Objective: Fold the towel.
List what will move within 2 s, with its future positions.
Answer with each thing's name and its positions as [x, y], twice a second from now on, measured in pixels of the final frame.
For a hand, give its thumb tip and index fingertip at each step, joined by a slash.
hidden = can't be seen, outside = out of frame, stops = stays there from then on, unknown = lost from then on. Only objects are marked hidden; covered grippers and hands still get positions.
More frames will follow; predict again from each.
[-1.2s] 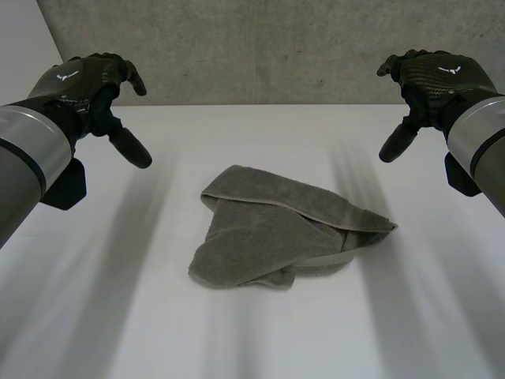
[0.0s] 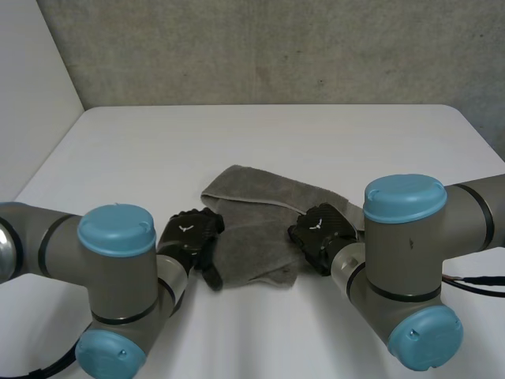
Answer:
gray towel: [276, 226] [268, 210] [253, 202] [229, 207] [254, 235]
left robot hand: [216, 285]/[219, 227] [201, 228]/[202, 189] [190, 213]/[192, 182] [185, 261]/[194, 223] [196, 291]/[202, 230]
right robot hand: [309, 258]/[292, 235] [319, 206]/[304, 180] [335, 174]/[322, 149] [361, 171]/[347, 155] [413, 211]/[404, 196]

